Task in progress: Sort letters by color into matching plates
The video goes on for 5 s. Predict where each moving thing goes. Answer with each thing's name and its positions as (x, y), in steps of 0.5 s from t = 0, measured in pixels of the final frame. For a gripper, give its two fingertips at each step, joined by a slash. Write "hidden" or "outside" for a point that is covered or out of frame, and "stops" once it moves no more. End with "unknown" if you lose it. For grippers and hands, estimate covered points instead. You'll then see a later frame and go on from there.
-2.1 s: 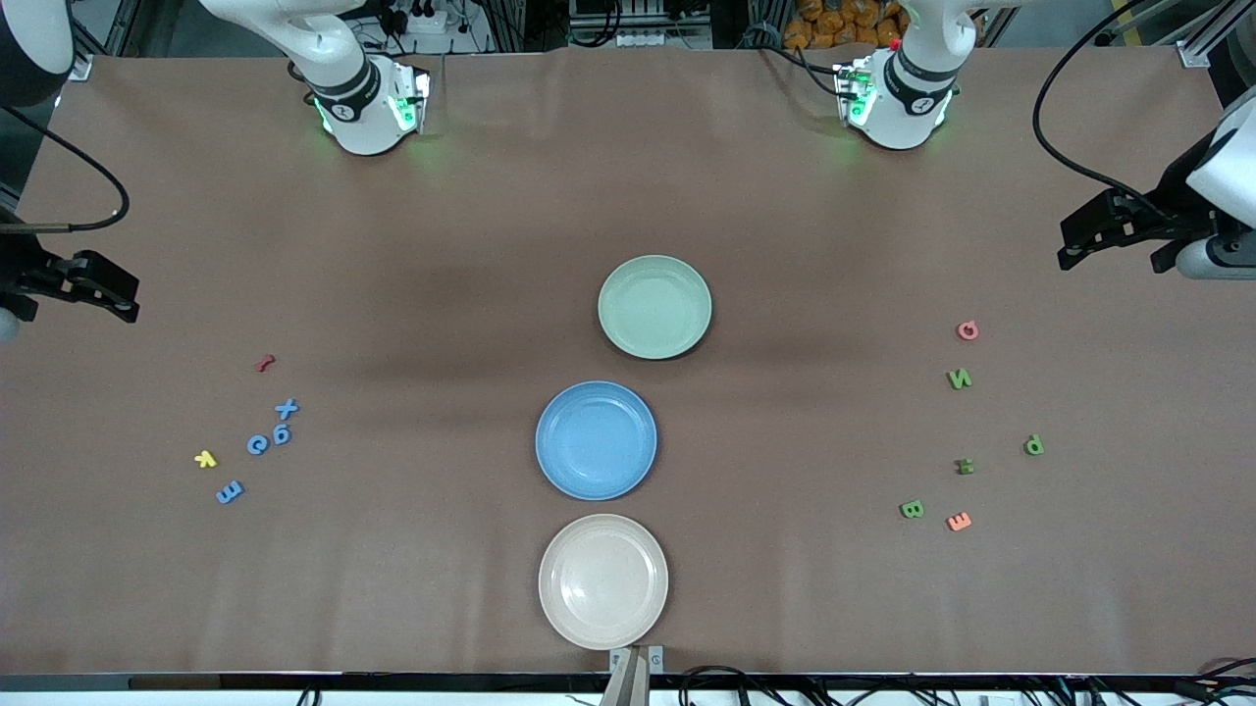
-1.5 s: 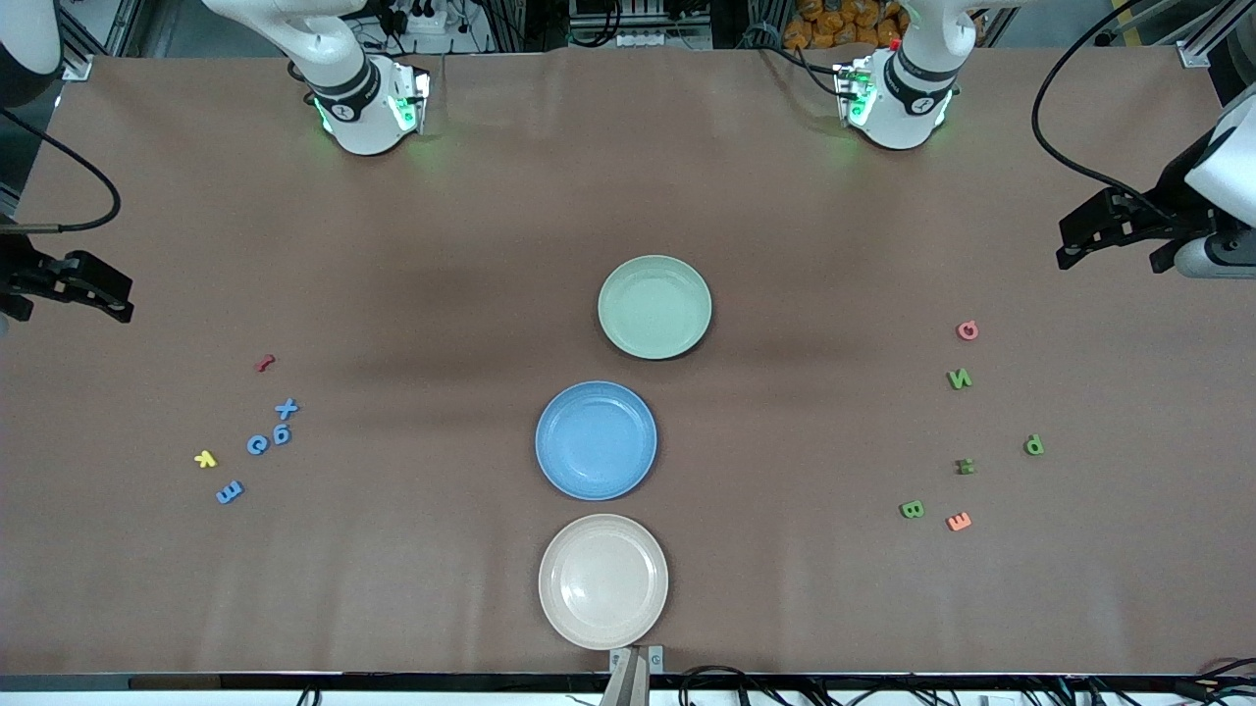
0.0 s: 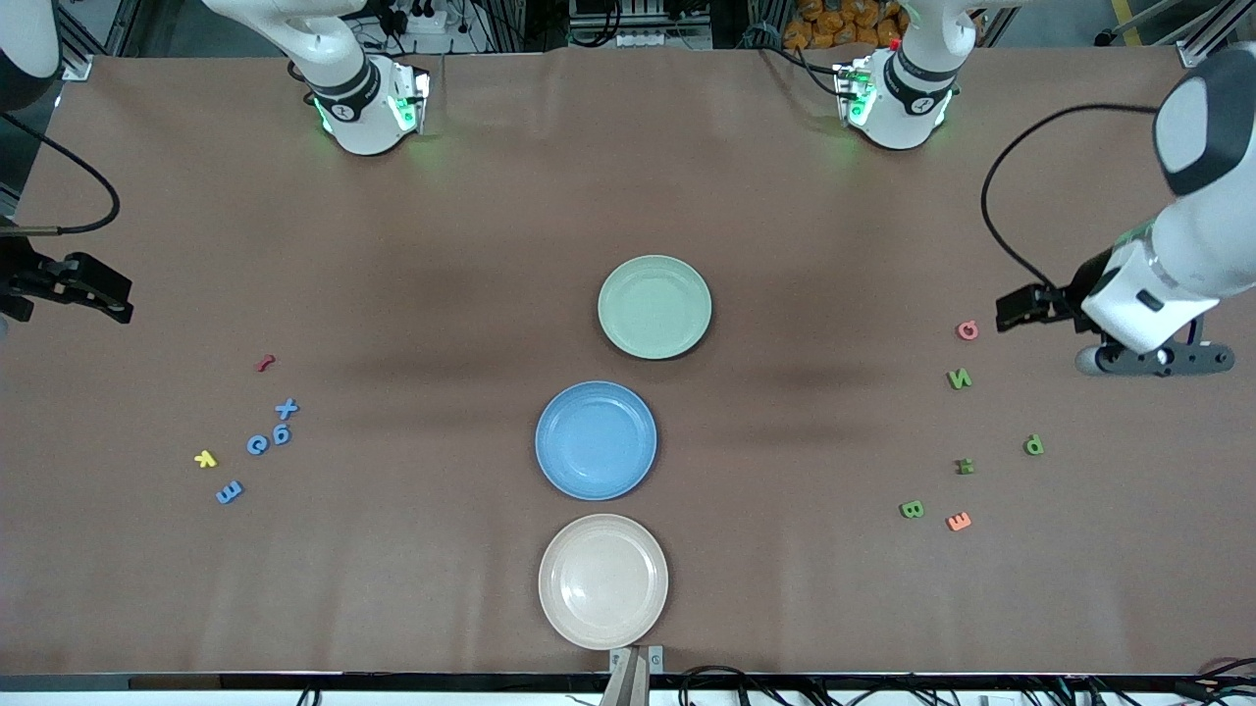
robot's left gripper: (1002, 323)/(1073, 323) (1004, 377)/(1066, 375) (1021, 419)/(1076, 413) (1025, 440)/(1078, 433) (1019, 445)/(1070, 437) (1017, 447)/(1068, 441) (1016, 448)/(1067, 442) (1036, 451)/(1053, 450) (1036, 454)/(1053, 452) (1029, 466)/(1046, 463) (986, 473)/(1002, 468)
robot's right gripper: (35, 314)/(126, 315) (37, 314)/(128, 316) (42, 316)/(132, 317) (51, 322)/(140, 323) (61, 328)/(148, 329) (62, 329)/(149, 329) (65, 331)/(152, 331) stops

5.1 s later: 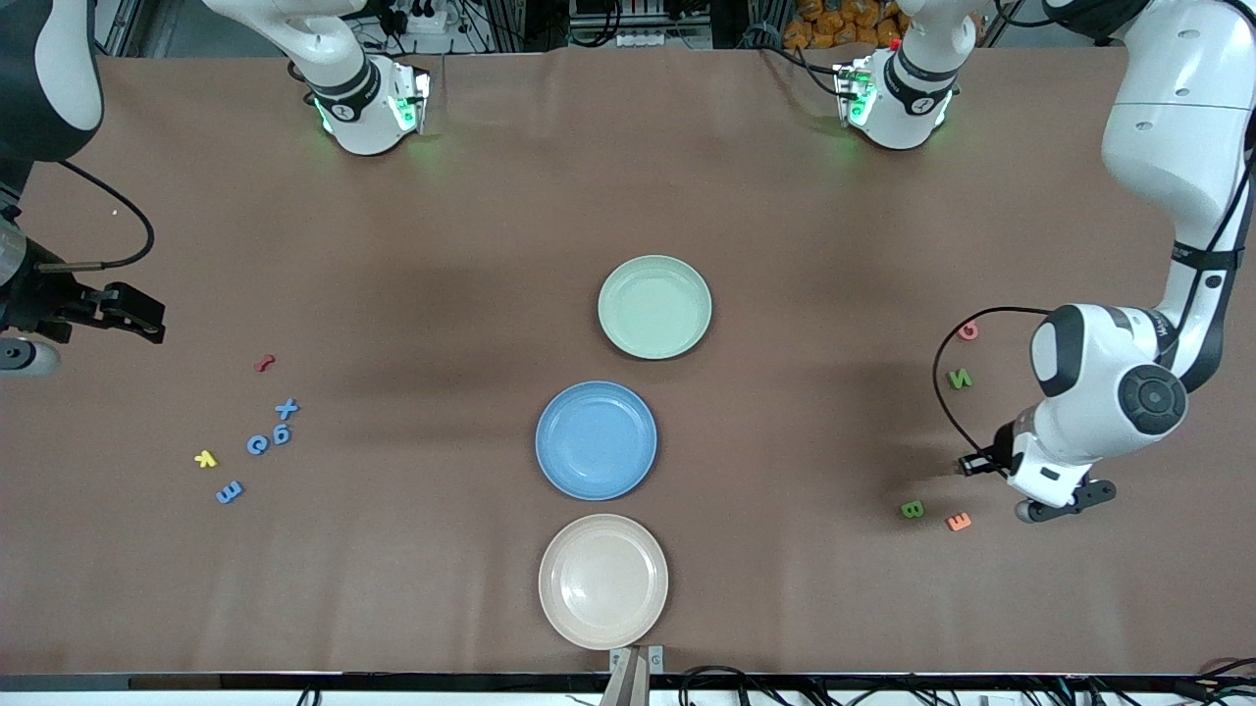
robot's left gripper: (967, 470)/(982, 465) (872, 450)/(887, 443) (776, 410)/(791, 401) (710, 355)/(724, 346) (674, 308)/(688, 299) (668, 304)/(689, 291) (682, 337)/(723, 307) (771, 394)/(816, 368) (885, 439)/(936, 420) (957, 461)/(1011, 447) (952, 473)/(1006, 461)

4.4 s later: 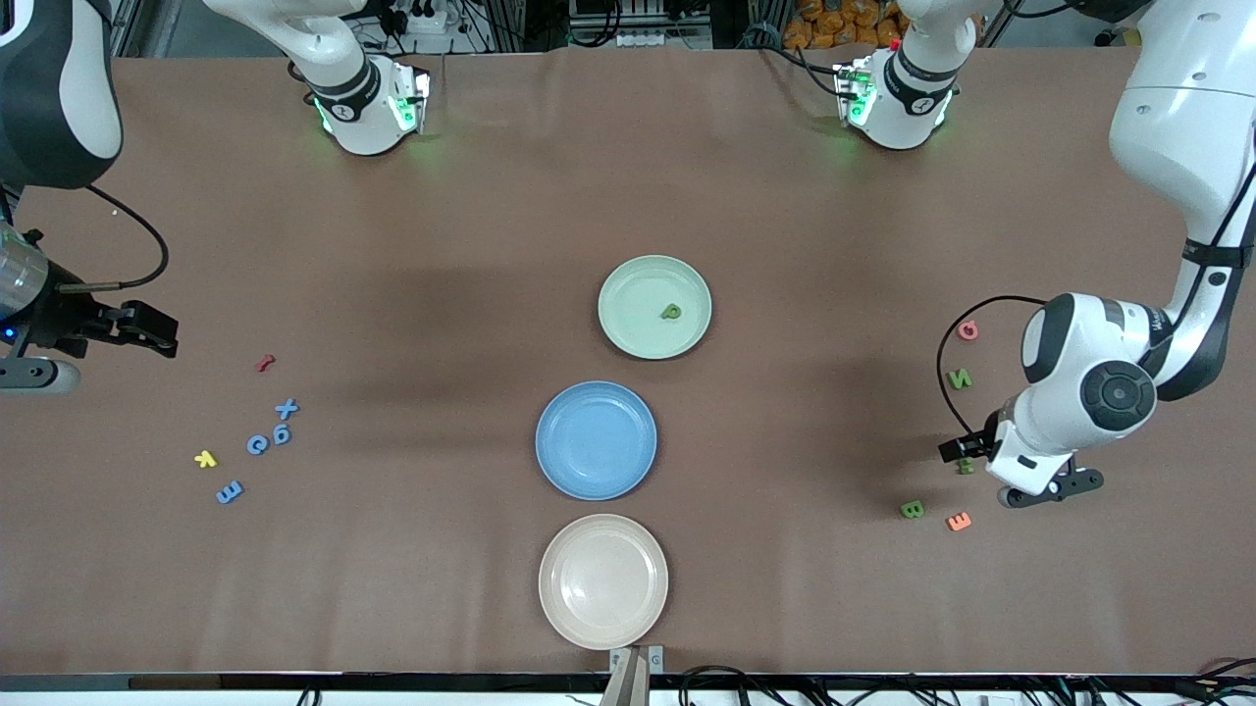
robot's left gripper: (952, 455)/(1006, 440) (956, 472)/(1010, 460) (942, 477)/(995, 469) (942, 479)/(994, 472) (942, 477)/(995, 471) (958, 470)/(987, 467) (969, 468)/(975, 467) (940, 457)/(946, 456) (875, 412)/(881, 411) (869, 379)/(875, 378) (764, 338)/(770, 336)
robot's right gripper: (89, 350)/(171, 350) (88, 351)/(171, 350) (88, 351)/(171, 351) (86, 349)/(168, 349) (59, 317)/(147, 318) (60, 316)/(148, 316) (54, 322)/(143, 323) (44, 308)/(132, 309) (37, 288)/(124, 290) (48, 291)/(134, 292) (52, 293)/(138, 294)

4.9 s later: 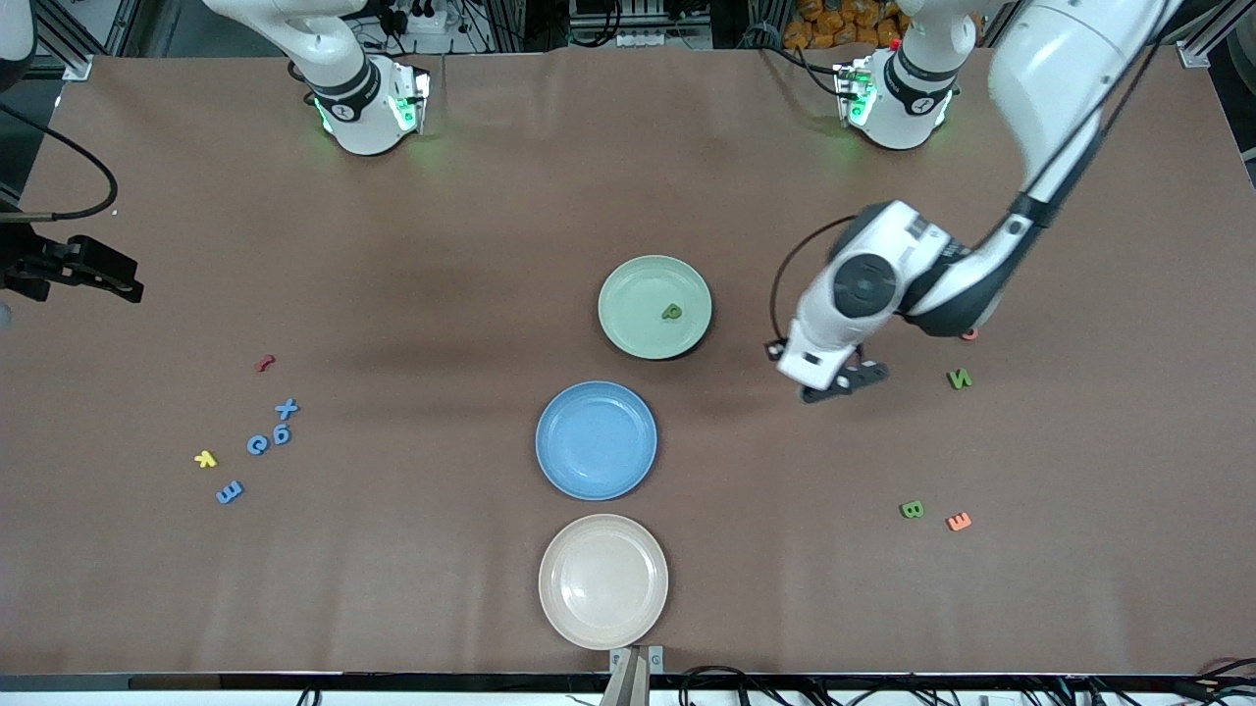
robot's left gripper: (797, 352)/(803, 351) (682, 311)/(688, 309) (651, 315)/(670, 308) (698, 381)/(745, 358) (805, 422)/(855, 403) (876, 409)/(928, 399) (893, 398)/(947, 391) (955, 401)/(1008, 393) (969, 396)/(1020, 386) (935, 380)/(983, 369) (926, 380)/(973, 369)

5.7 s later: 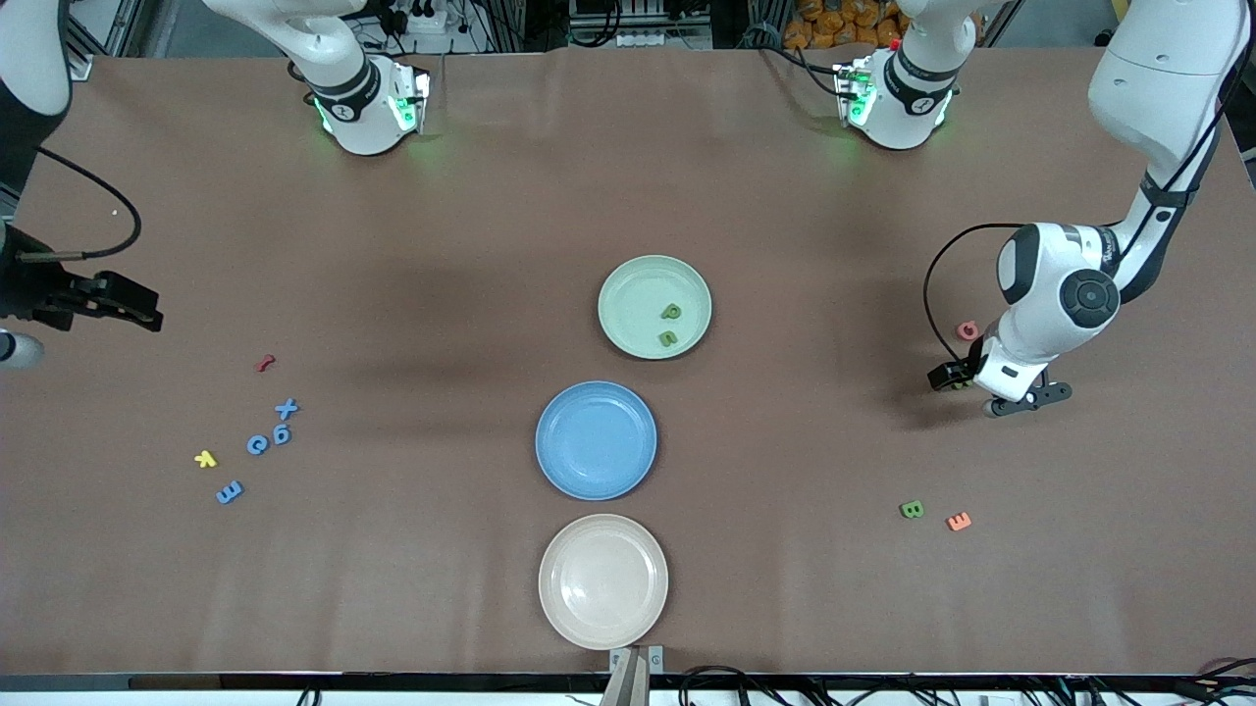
green letter N: (960, 378) hidden hidden hidden hidden hidden (638, 308) stops
robot's left gripper: (937, 386)/(982, 373) (949, 385)/(967, 380) (941, 399)/(957, 395) (824, 392)/(841, 385) (714, 340)/(731, 333) (637, 301)/(654, 294) (647, 327)/(688, 306) (748, 417)/(789, 387) (826, 473)/(869, 445) (853, 501)/(890, 466) (889, 523)/(918, 481)
robot's right gripper: (74, 322)/(156, 322) (127, 366)/(199, 367) (170, 382)/(228, 387) (214, 377)/(263, 388) (237, 396)/(282, 409) (252, 399)/(295, 411) (265, 395)/(307, 407) (283, 401)/(303, 407) stops

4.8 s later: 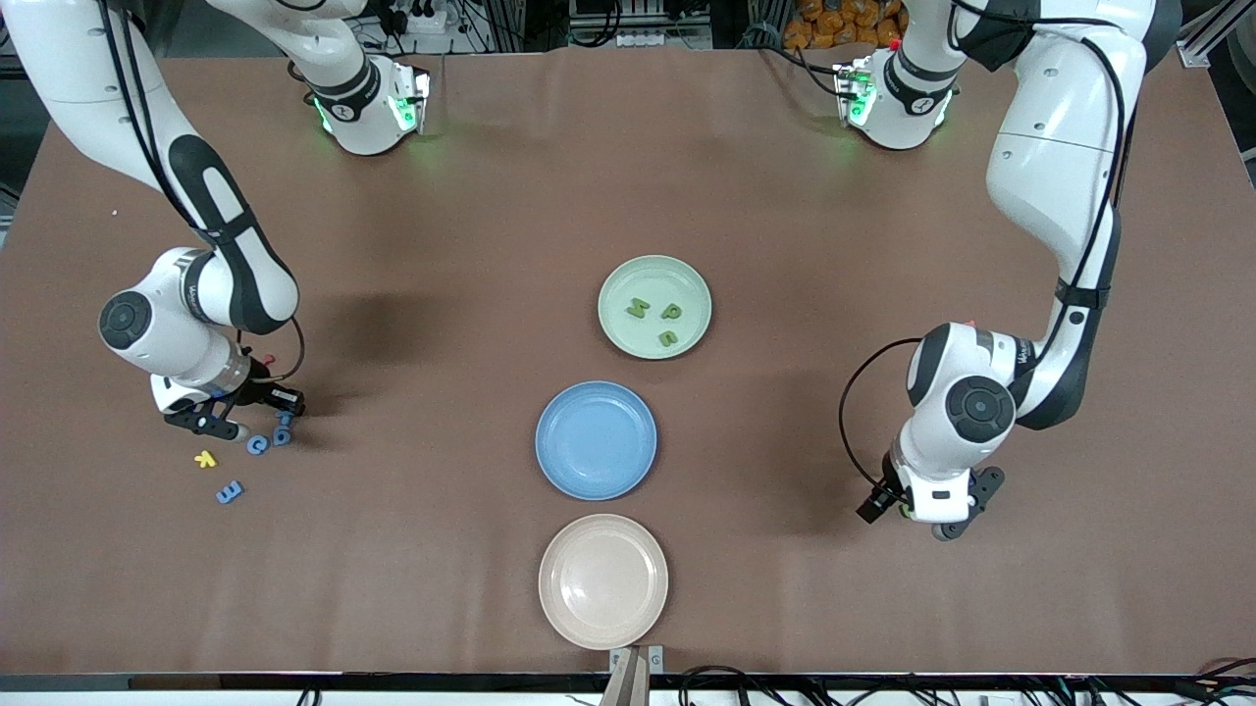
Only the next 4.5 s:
blue letter X: (286, 414) (290, 422) (373, 420) (456, 419) (523, 420) (542, 431) (560, 441) stops
robot's left gripper: (867, 510)/(900, 471) (904, 536)/(926, 490) (899, 533)/(935, 497) (885, 522)/(930, 496) (889, 522)/(935, 499) (882, 517)/(931, 500) (885, 519)/(935, 506) (896, 519)/(935, 510) (903, 519)/(922, 514) (903, 519)/(922, 515)
robot's right gripper: (287, 406)/(299, 409) (287, 415)/(300, 418) (332, 430)/(346, 433) (439, 418)/(453, 421) (533, 411)/(547, 414) (567, 428)/(581, 431) (563, 430)/(593, 437) (496, 443)/(549, 450) (390, 459)/(445, 461) (287, 471)/(341, 474)

